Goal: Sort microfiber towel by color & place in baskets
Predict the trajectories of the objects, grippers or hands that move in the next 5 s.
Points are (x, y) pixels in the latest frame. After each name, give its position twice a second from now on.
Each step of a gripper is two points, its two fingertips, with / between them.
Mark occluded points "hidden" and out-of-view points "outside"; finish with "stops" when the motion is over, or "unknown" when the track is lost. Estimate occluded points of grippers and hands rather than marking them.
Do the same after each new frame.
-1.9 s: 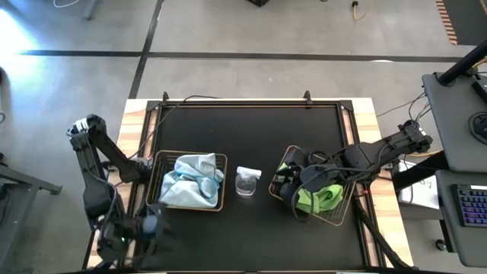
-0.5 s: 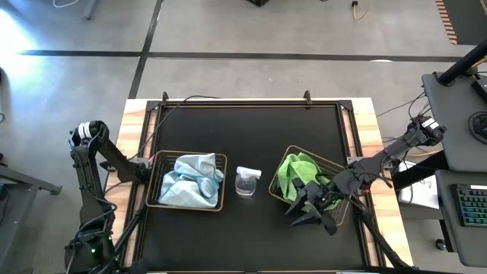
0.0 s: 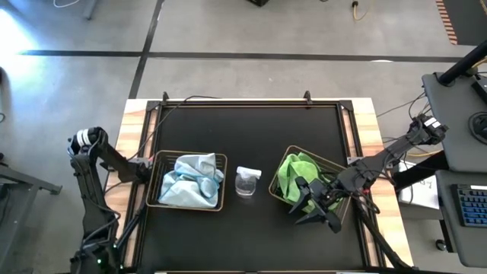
robot's left gripper: outside outside outside outside (132, 256)/(118, 259) (135, 249)/(122, 253) stops
robot's right gripper: (296, 223)/(290, 215) (296, 224)/(290, 216) (296, 224)/(290, 216) (296, 224)/(290, 216) (296, 224)/(290, 216) (296, 222)/(291, 215) (322, 231)/(313, 225) (331, 227)/(321, 222) (345, 220)/(335, 214) (351, 212)/(341, 206) (333, 191)/(327, 184)

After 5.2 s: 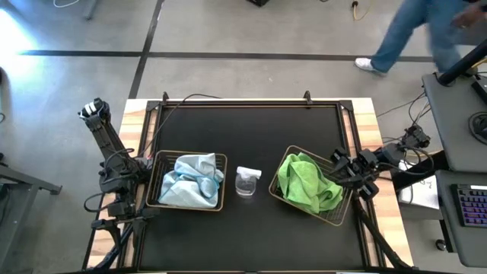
robot's left gripper: (132, 249)/(119, 252) (132, 249)/(119, 252) (132, 249)/(119, 252) (133, 249)/(119, 252) (132, 247)/(119, 250) (131, 246)/(118, 249) (130, 246)/(117, 249) (126, 247)/(113, 249) (116, 251)/(104, 251) (133, 246)/(120, 248) (146, 233)/(134, 237)
robot's right gripper: (330, 187)/(324, 180) (325, 191)/(320, 183) (323, 193)/(317, 185) (319, 190)/(315, 183) (315, 182)/(312, 174) (307, 153)/(308, 145) (318, 120)/(323, 116) (327, 114)/(333, 112) (325, 117)/(331, 116) stops

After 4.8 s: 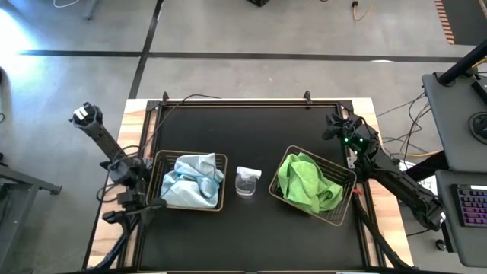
robot's left gripper: (140, 237)/(128, 241) (163, 217)/(151, 222) (178, 187)/(168, 194) (186, 157)/(181, 167) (189, 149)/(184, 158) (192, 131)/(191, 140) (188, 129)/(187, 137) (181, 129)/(179, 138) (175, 130)/(174, 140) (173, 132)/(171, 142) (170, 137)/(167, 148)

